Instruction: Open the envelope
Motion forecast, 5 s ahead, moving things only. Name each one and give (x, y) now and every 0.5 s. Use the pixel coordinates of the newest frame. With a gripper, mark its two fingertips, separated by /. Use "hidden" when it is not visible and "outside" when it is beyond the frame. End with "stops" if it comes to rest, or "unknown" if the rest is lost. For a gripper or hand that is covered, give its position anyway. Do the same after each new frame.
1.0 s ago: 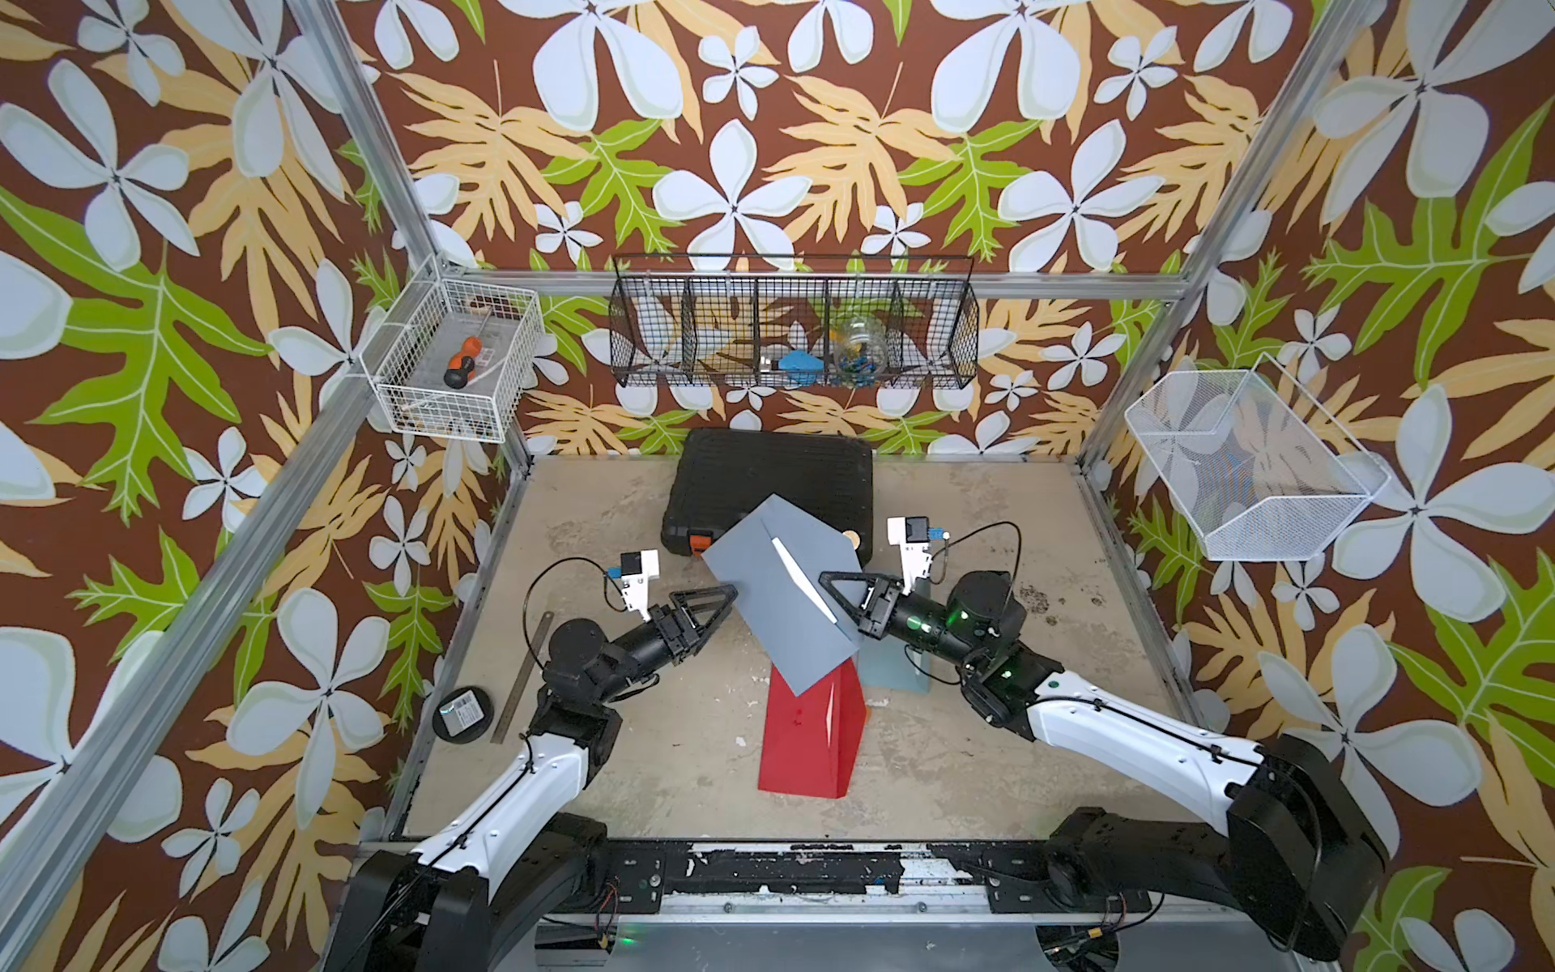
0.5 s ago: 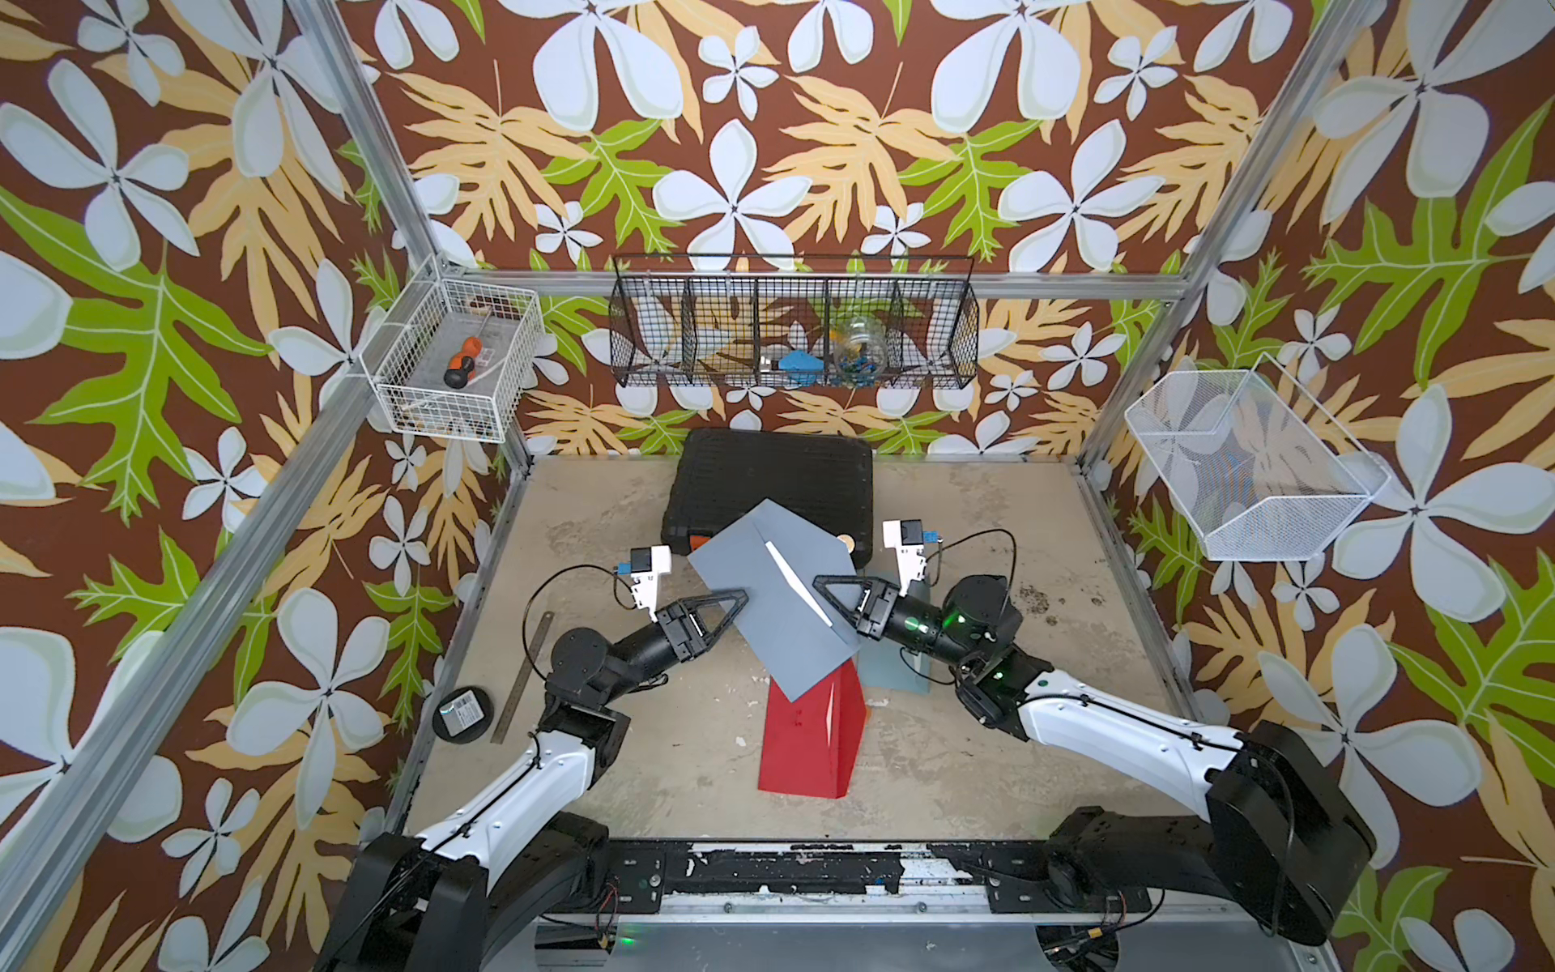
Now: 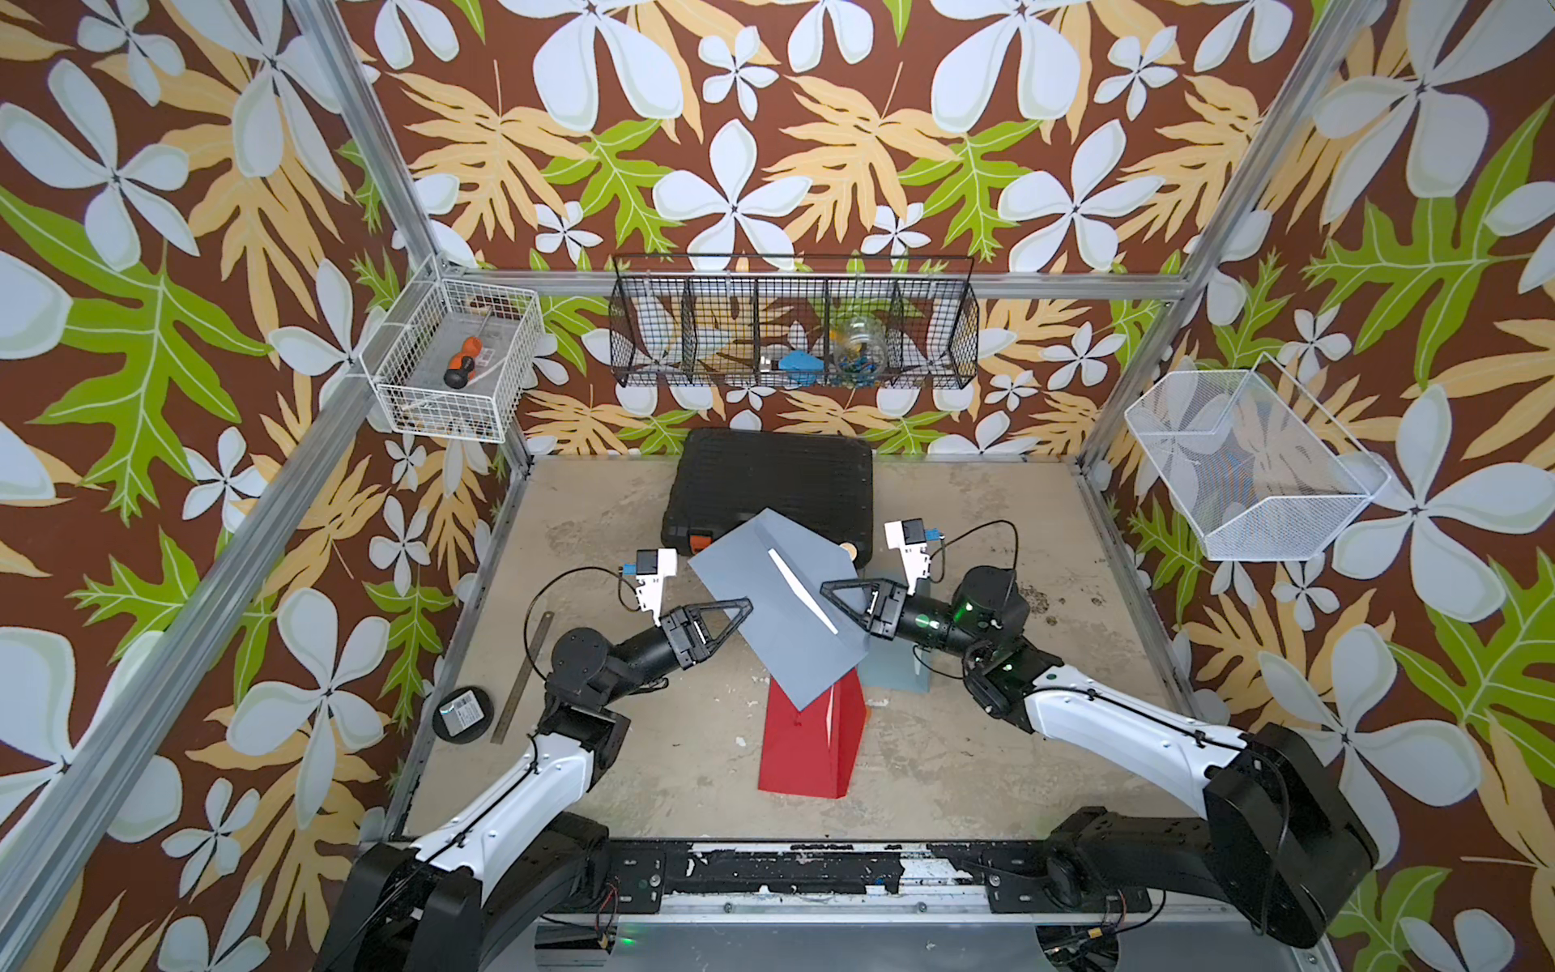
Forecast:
grey envelope: (785, 603) (790, 605) (796, 619) (801, 624) (804, 622) (764, 637) (721, 652) (707, 672) (705, 684) stops
robot's left gripper: (748, 602)/(748, 602) (754, 603)/(755, 603) (761, 615)/(762, 615) (763, 620)/(764, 620) (757, 615)/(763, 617) (689, 593)/(713, 585) (641, 588)/(670, 575) (649, 593)/(677, 580) (659, 595)/(687, 582) (661, 597)/(689, 584) (620, 581)/(672, 559)
robot's right gripper: (824, 587)/(826, 587) (839, 583)/(853, 579) (841, 592)/(849, 585) (845, 595)/(845, 595) (853, 601)/(853, 600) (846, 604)/(846, 604) (758, 615)/(759, 615) (733, 640)/(734, 640) (736, 637)/(752, 640) (817, 587)/(853, 582) (1004, 583)/(1076, 599)

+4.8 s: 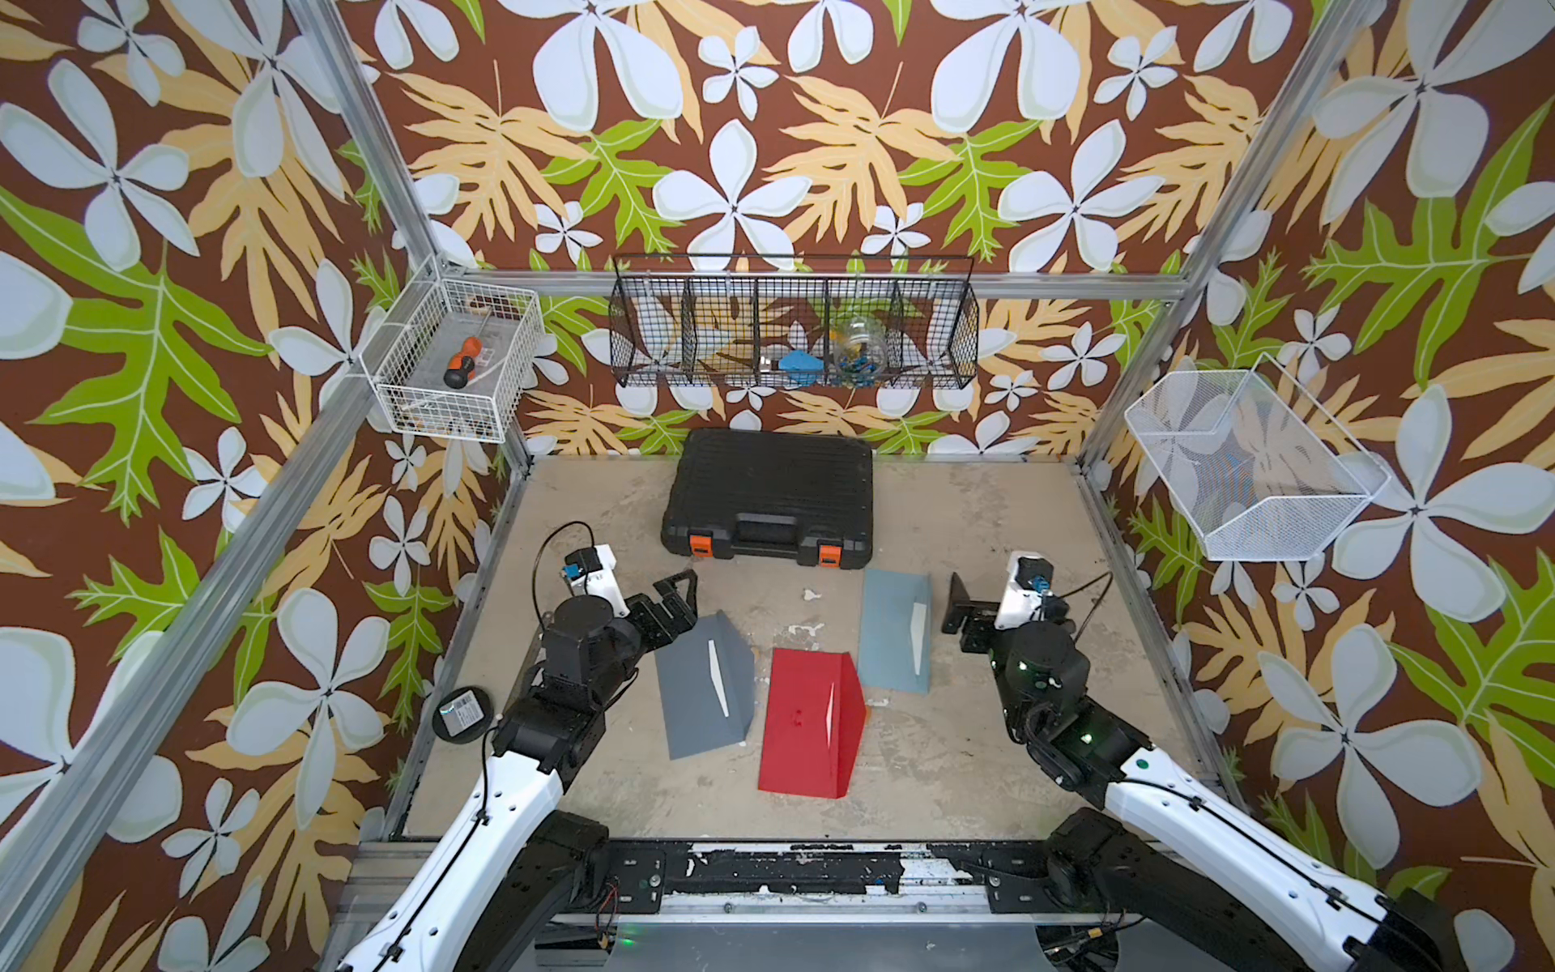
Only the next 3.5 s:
robot's left gripper: (645, 596)/(693, 574) (549, 596)/(614, 572) (549, 595)/(615, 578) (557, 580)/(622, 569) (584, 613)/(645, 608) (582, 592)/(642, 585) stops
robot's right gripper: (955, 575)/(1025, 580) (1013, 597)/(1082, 614) (994, 594)/(1060, 601) (991, 590)/(1054, 593) stops

